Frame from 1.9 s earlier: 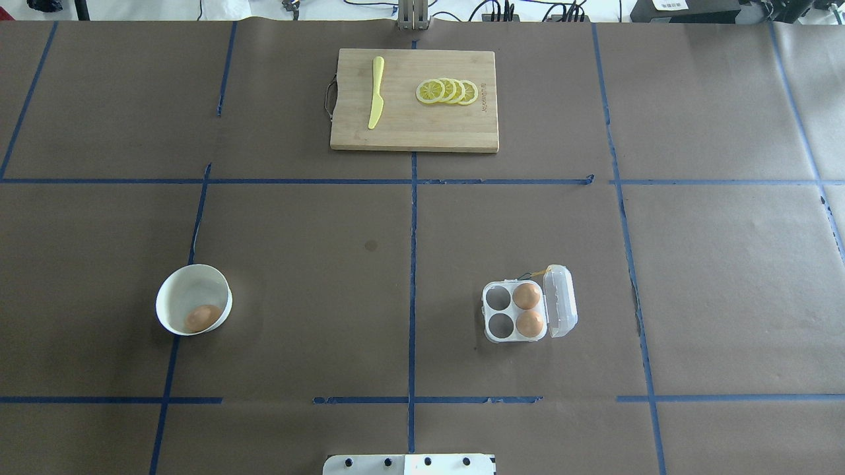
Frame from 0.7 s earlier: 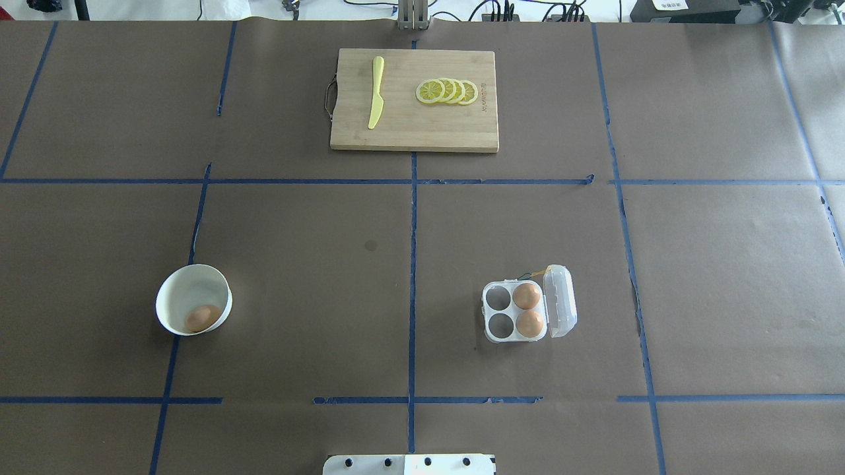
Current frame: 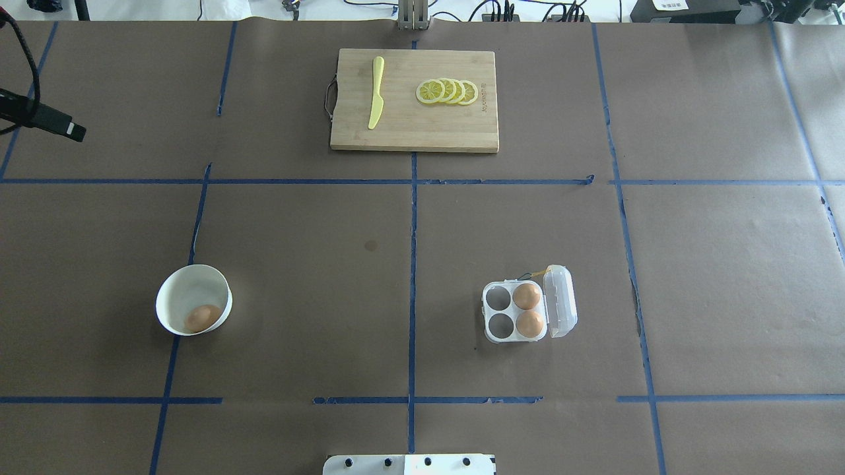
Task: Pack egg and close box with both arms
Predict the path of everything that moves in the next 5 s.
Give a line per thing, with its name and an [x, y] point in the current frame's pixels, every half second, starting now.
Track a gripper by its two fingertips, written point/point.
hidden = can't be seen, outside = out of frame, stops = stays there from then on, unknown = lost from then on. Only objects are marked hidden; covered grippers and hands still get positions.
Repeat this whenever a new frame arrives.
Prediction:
brown egg: [202, 317] [202, 317] [202, 317] [202, 317] [202, 317] [202, 317] [202, 319] [202, 322] [202, 324] [202, 324] [191, 296]
robot's left gripper: [35, 123]/[82, 137] [85, 194]/[138, 197] [145, 258]/[194, 252] [163, 287]/[212, 281] [166, 297]/[214, 291] [173, 300]/[217, 295] [178, 311]/[221, 307] [181, 319]/[224, 316] [185, 322]/[223, 318] [187, 321]/[222, 318] [173, 299]/[209, 294]

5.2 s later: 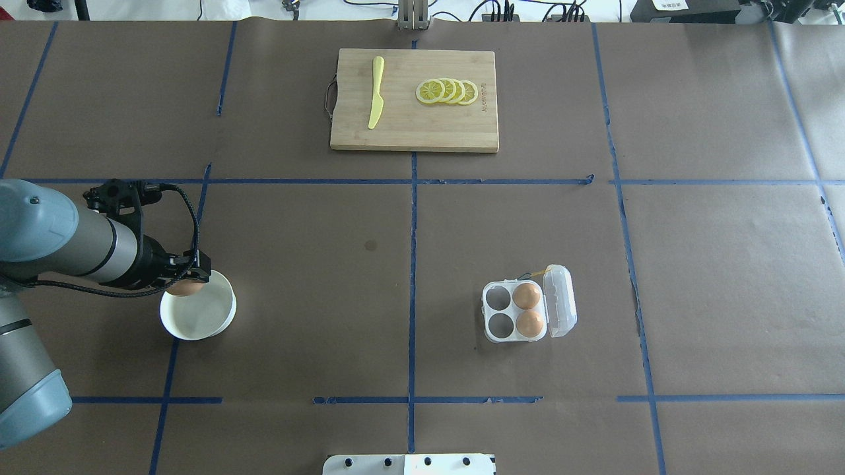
brown egg: [186, 285] [266, 264] [367, 252] [436, 273] [482, 277] [498, 281] [504, 294] [507, 297] [501, 296] stops
robot's left gripper: [170, 283]/[206, 277] [242, 248]/[277, 236] [355, 254]/[386, 238] [426, 278]/[457, 264] [472, 276]/[501, 264] [487, 279]/[516, 268] [492, 295]/[521, 284] [497, 296]/[527, 285] [488, 296]/[530, 280] [478, 271]/[522, 254] [438, 251]/[488, 236]

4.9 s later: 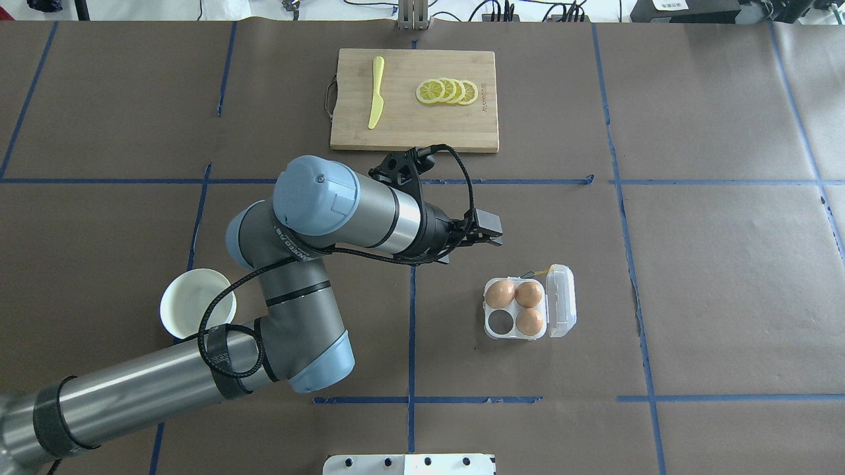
robot's left gripper: [450, 256]/[497, 240] [377, 236]/[430, 223] [289, 177]/[347, 166] [216, 126]/[276, 122] [200, 110]/[260, 109] [177, 101]/[238, 103] [123, 112]/[181, 126] [10, 111]/[63, 139] outside outside outside
robot's right gripper: outside [772, 170]/[820, 182] [677, 236]/[691, 240] [619, 284]/[619, 284] [559, 292]/[559, 292] [469, 293]/[469, 293] [402, 276]/[414, 277] [405, 225]/[458, 237] [511, 169]/[570, 166] [697, 141]/[752, 119] outside

